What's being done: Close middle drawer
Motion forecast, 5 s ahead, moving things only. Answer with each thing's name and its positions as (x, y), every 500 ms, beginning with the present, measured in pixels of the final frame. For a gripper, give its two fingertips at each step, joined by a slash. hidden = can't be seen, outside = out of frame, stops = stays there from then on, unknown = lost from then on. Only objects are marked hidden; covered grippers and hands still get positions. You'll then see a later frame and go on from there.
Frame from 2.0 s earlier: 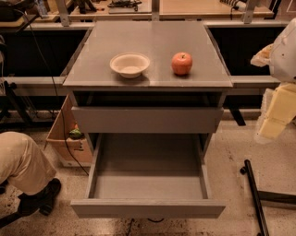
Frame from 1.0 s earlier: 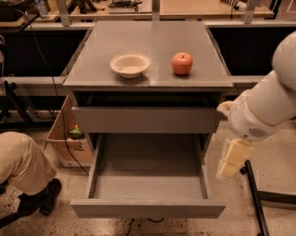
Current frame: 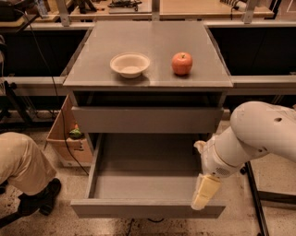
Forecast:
gray drawer: (148, 176) (148, 176) (148, 176) (148, 176) (148, 176) (148, 176) (148, 174) (148, 169) stops
robot gripper: (196, 208)/(195, 145) (196, 217)/(196, 155) (191, 224)/(193, 168) (185, 227)/(189, 177) (176, 226)/(181, 179) (168, 221)/(174, 180) (162, 214)/(164, 186) (158, 201)/(160, 182) (151, 194)/(151, 172) (144, 191)/(143, 161) (141, 187)/(140, 154)

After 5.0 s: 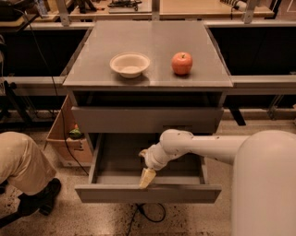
gray drawer: (148, 166) (148, 165) (148, 162) (148, 163) (148, 164) (148, 164) (148, 164) (148, 161) (148, 159) stops
robot gripper: (141, 187)/(140, 154) (140, 184)/(139, 157) (138, 177)/(142, 147) (145, 194)/(145, 152) (151, 201)/(150, 157) (155, 204)/(154, 162) (153, 202)/(152, 167) (150, 191)/(150, 171) (148, 183)/(147, 171) (147, 181)/(146, 170) (146, 181)/(145, 169)

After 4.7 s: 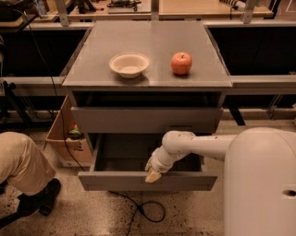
robot gripper: (147, 181)/(146, 170) (146, 181)/(145, 169) (148, 184)/(147, 162) (151, 189)/(150, 152) (157, 192)/(154, 148) (160, 190)/(159, 160) (164, 189)/(164, 174) (170, 192)/(169, 187) (169, 194)/(168, 189) (165, 192)/(165, 188) (163, 191)/(163, 187)

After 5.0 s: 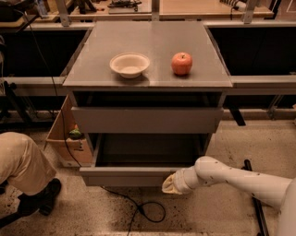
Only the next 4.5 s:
gray drawer: (148, 156) (148, 153) (148, 150) (148, 147) (148, 144) (148, 142) stops
robot gripper: (163, 191)/(163, 187) (155, 185)/(154, 180) (150, 179)/(149, 174) (147, 173)/(146, 168) (143, 167)/(143, 161) (139, 163)/(139, 158) (135, 159)/(135, 154) (141, 161)/(141, 156) (157, 165)/(157, 159) (169, 167)/(168, 161)

